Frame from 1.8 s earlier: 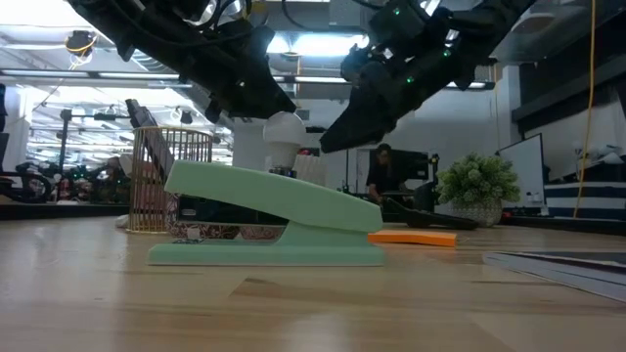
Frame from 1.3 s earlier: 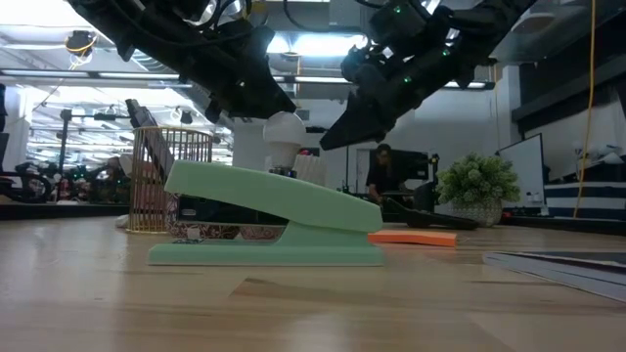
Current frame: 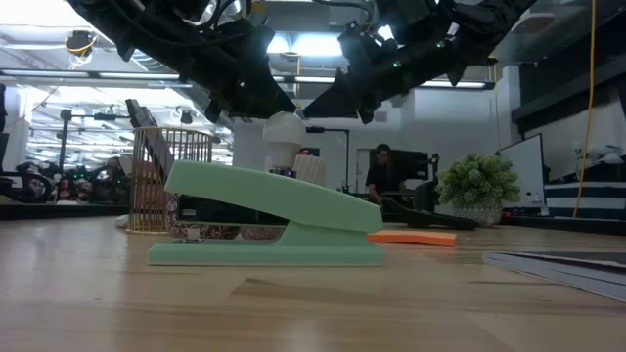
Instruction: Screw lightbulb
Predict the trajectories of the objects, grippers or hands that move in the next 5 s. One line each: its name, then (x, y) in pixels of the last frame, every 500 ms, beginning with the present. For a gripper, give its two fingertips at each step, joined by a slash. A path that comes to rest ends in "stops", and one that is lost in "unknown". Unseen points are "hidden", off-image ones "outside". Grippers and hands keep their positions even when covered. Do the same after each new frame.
robot's left gripper: (280, 132)/(288, 126) (280, 132)/(288, 126) (280, 131)/(288, 126) (284, 106)/(291, 100) (277, 106)/(283, 101) (264, 122)/(264, 122) (264, 126)/(265, 125) (262, 126)/(262, 126) (257, 132)/(257, 132) stops
robot's right gripper: (305, 112)/(306, 112) (301, 105)/(301, 105) (295, 116)/(295, 116) (295, 117)/(295, 117) (295, 118)/(296, 118) (296, 118)/(296, 118) (296, 118)/(296, 119) (296, 119)/(296, 119) (296, 119)/(296, 120) (300, 131)/(300, 132) (300, 125)/(300, 125)

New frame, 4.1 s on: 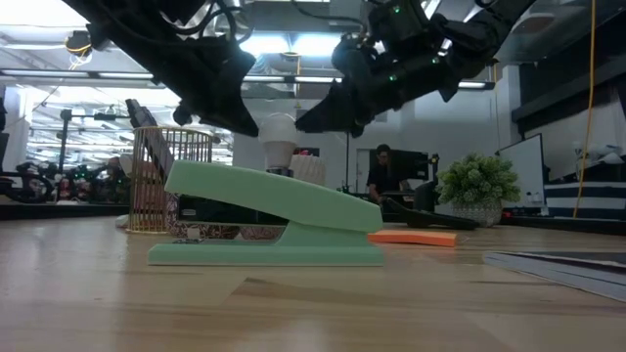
robot's left gripper: (257, 133)/(257, 133) (256, 132)/(257, 132) (256, 132)/(256, 132) (243, 139)/(243, 139) (253, 107)/(253, 107) (262, 118)/(262, 117) (262, 120)/(262, 120) (261, 122)/(261, 121) (257, 124)/(257, 124) stops
robot's right gripper: (297, 125)/(298, 126) (300, 131)/(300, 131) (300, 119)/(300, 120) (304, 110)/(304, 110) (305, 112)/(306, 112) (299, 123)/(299, 123) (297, 124)/(297, 124) (296, 127)/(297, 127) stops

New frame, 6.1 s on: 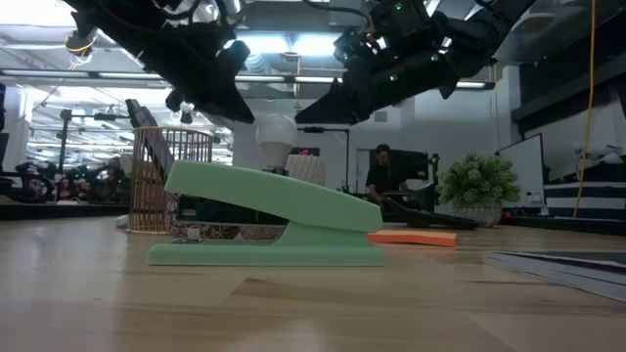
robot's left gripper: (252, 119)/(252, 119) (255, 100)/(255, 100) (264, 122)/(264, 122) (261, 123)/(261, 123) (254, 126)/(255, 126) (253, 119)/(253, 119) (257, 106)/(257, 106) (260, 123)/(261, 123) (252, 130)/(252, 130) (251, 131)/(251, 131) (251, 101)/(251, 101)
robot's right gripper: (298, 117)/(298, 117) (305, 123)/(305, 123) (299, 128)/(299, 128) (297, 127)/(297, 127) (294, 124)/(294, 124) (294, 113)/(294, 113) (302, 120)/(302, 120) (296, 130)/(296, 130) (293, 127)/(293, 127) (291, 120)/(291, 120) (300, 98)/(300, 98)

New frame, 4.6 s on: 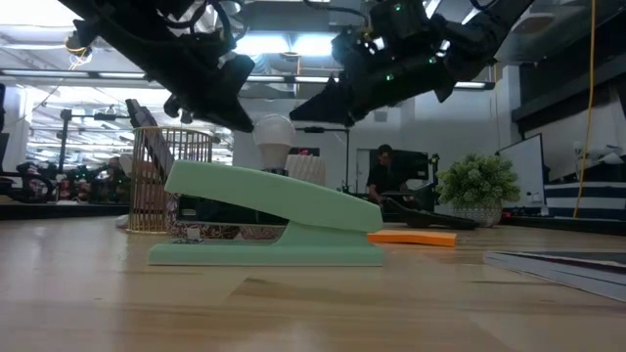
robot's left gripper: (251, 128)/(251, 128) (252, 100)/(252, 100) (261, 106)/(261, 106) (260, 117)/(260, 117) (259, 124)/(259, 124) (255, 126)/(255, 126) (253, 102)/(253, 102) (256, 115)/(256, 115) (256, 129)/(256, 129) (255, 133)/(255, 133) (256, 107)/(256, 107)
robot's right gripper: (292, 114)/(292, 114) (301, 104)/(301, 104) (298, 126)/(299, 126) (297, 125)/(297, 125) (294, 128)/(294, 128) (290, 124)/(290, 124) (294, 96)/(294, 96) (299, 128)/(299, 128) (294, 127)/(294, 127) (289, 119)/(289, 120) (294, 95)/(295, 96)

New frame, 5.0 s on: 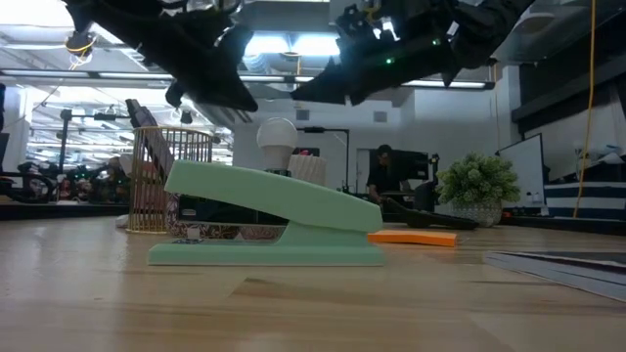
robot's left gripper: (256, 107)/(256, 107) (263, 119)/(263, 119) (260, 134)/(260, 134) (255, 135)/(255, 135) (254, 137)/(254, 137) (253, 102)/(253, 102) (262, 117)/(262, 117) (259, 129)/(259, 129) (257, 136)/(257, 136) (256, 97)/(256, 97) (259, 118)/(259, 118)
robot's right gripper: (294, 95)/(295, 96) (298, 131)/(298, 131) (295, 138)/(295, 138) (289, 134)/(289, 134) (287, 130)/(287, 130) (299, 102)/(299, 102) (299, 131)/(299, 131) (295, 129)/(295, 129) (288, 118)/(288, 118) (303, 93)/(303, 93) (299, 131)/(299, 131)

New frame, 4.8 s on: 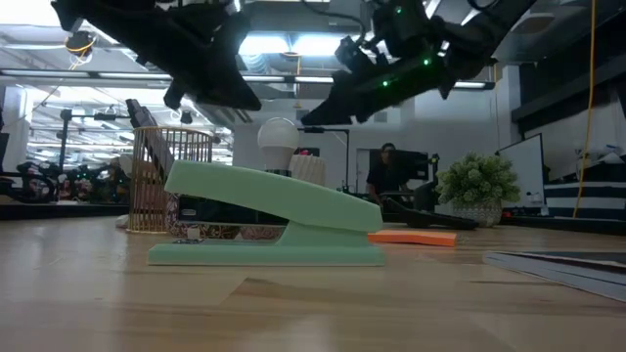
robot's left gripper: (258, 105)/(259, 105) (259, 129)/(259, 129) (256, 137)/(256, 137) (254, 93)/(254, 93) (259, 104)/(259, 104) (259, 127)/(260, 127) (258, 131)/(259, 131) (264, 95)/(264, 95) (265, 118)/(265, 118) (263, 132)/(263, 132) (256, 140)/(256, 140)
robot's right gripper: (302, 121)/(303, 121) (296, 130)/(296, 131) (289, 120)/(289, 120) (302, 85)/(302, 85) (302, 124)/(302, 124) (294, 126)/(294, 126) (284, 105)/(284, 105) (301, 77)/(301, 77) (300, 144)/(300, 144) (294, 147)/(294, 147) (284, 132)/(284, 132)

